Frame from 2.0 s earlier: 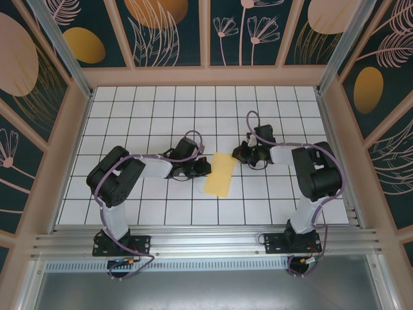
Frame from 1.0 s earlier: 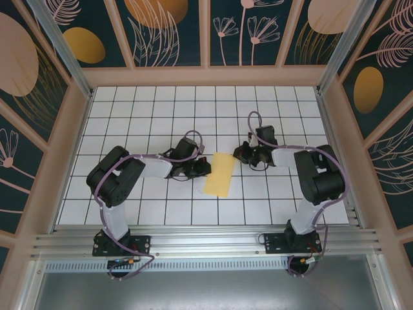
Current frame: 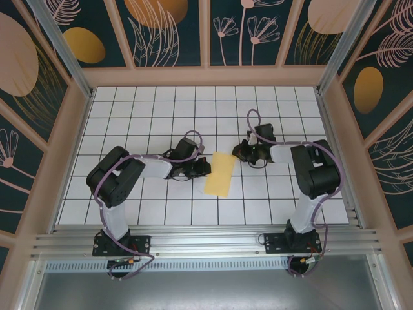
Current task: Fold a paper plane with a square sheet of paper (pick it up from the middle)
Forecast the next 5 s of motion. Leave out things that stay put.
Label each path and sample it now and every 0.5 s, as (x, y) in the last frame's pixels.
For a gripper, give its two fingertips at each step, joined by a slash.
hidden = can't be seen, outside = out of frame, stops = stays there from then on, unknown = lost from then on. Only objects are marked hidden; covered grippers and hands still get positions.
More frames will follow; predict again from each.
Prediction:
robot's left gripper: (210, 172)/(211, 172) (210, 172)/(211, 172) (210, 172)/(210, 172) (210, 172)/(210, 172) (209, 173)/(209, 173) (207, 167)/(208, 167) (203, 168)/(208, 166) (202, 172)/(208, 170) (203, 175)/(209, 172) (202, 181)/(208, 178) (203, 185)/(209, 182)
robot's right gripper: (232, 154)/(232, 154) (233, 151)/(233, 151) (224, 180)/(224, 180) (224, 194)/(224, 195) (225, 182)/(227, 184) (227, 174)/(232, 176) stops

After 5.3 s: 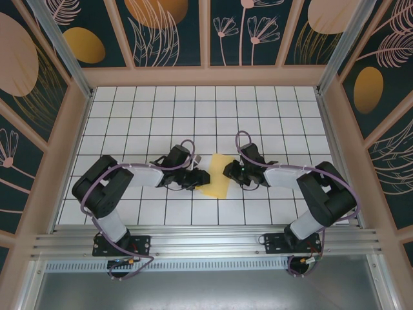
robot's left gripper: (206, 185)/(211, 183) (212, 178)/(217, 176) (215, 173)/(216, 173) (211, 173)/(212, 172) (211, 172)/(212, 172) (211, 172)/(212, 172) (208, 174)/(213, 171) (194, 167)/(203, 162) (190, 171)/(199, 168) (191, 173)/(200, 169) (195, 173)/(200, 171)
robot's right gripper: (225, 173)/(230, 176) (225, 172)/(231, 175) (234, 161)/(240, 164) (218, 173)/(226, 173) (203, 194)/(212, 188) (204, 187)/(208, 185) (206, 186)/(207, 186) (210, 182)/(210, 182) (213, 180)/(214, 180) stops

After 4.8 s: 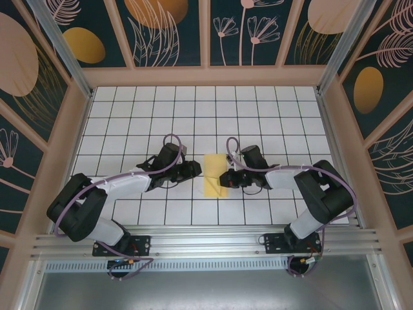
robot's left gripper: (193, 174)/(200, 170) (197, 179)/(199, 178) (205, 183)/(205, 183) stops
robot's right gripper: (218, 183)/(218, 183) (215, 179)/(216, 179) (214, 179)/(214, 179) (214, 178)/(214, 178) (215, 176)/(216, 176) (220, 176)/(220, 176) stops

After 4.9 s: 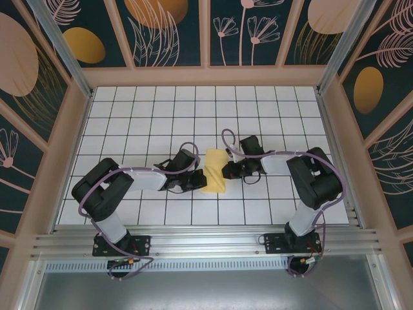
robot's left gripper: (205, 184)/(206, 184) (204, 183)/(206, 183) (213, 165)/(215, 164) (216, 167)/(219, 166) (215, 172)/(217, 171) (214, 175)/(216, 174) stops
robot's right gripper: (222, 175)/(222, 175) (222, 175)/(223, 175) (222, 175)/(222, 175) (222, 175)/(222, 175) (222, 175)/(222, 174) (222, 174)/(222, 174) (223, 168)/(224, 168) (215, 185)/(215, 185) (215, 185)/(215, 185) (217, 186)/(217, 186) (218, 187)/(218, 187)

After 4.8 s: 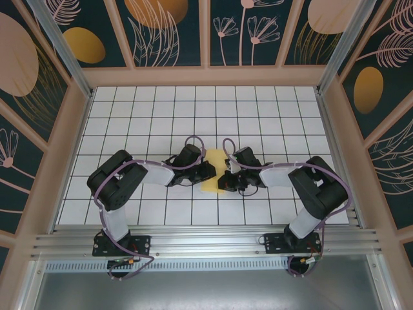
robot's left gripper: (214, 175)/(216, 174) (214, 175)/(215, 174) (214, 176)/(215, 175) (215, 176)/(215, 176) (215, 176)/(215, 176) (215, 176)/(216, 176) (215, 174)/(217, 173) (215, 177)/(217, 176) (214, 175)/(216, 174) (210, 171)/(212, 170) (203, 165)/(206, 164)
robot's right gripper: (218, 187)/(218, 187) (219, 188)/(219, 188) (220, 190)/(220, 190) (222, 193)/(223, 193) (226, 195)/(226, 195) (221, 188)/(221, 188) stops

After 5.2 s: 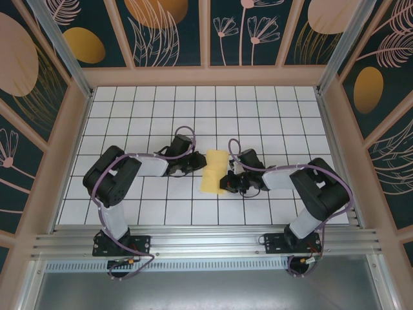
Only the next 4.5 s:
robot's left gripper: (202, 164)/(205, 163) (212, 164)/(214, 163) (211, 173)/(212, 172) (211, 173)/(212, 172) (211, 172)/(212, 172) (210, 172)/(212, 172) (210, 169)/(214, 168) (215, 174)/(218, 173) stops
robot's right gripper: (220, 188)/(220, 188) (220, 188)/(220, 188) (219, 187)/(219, 187) (213, 180)/(213, 181) (213, 182)/(213, 182) (216, 185)/(216, 185) (218, 184)/(218, 184) (217, 190)/(217, 190) (217, 191)/(218, 191) (218, 193)/(218, 193)

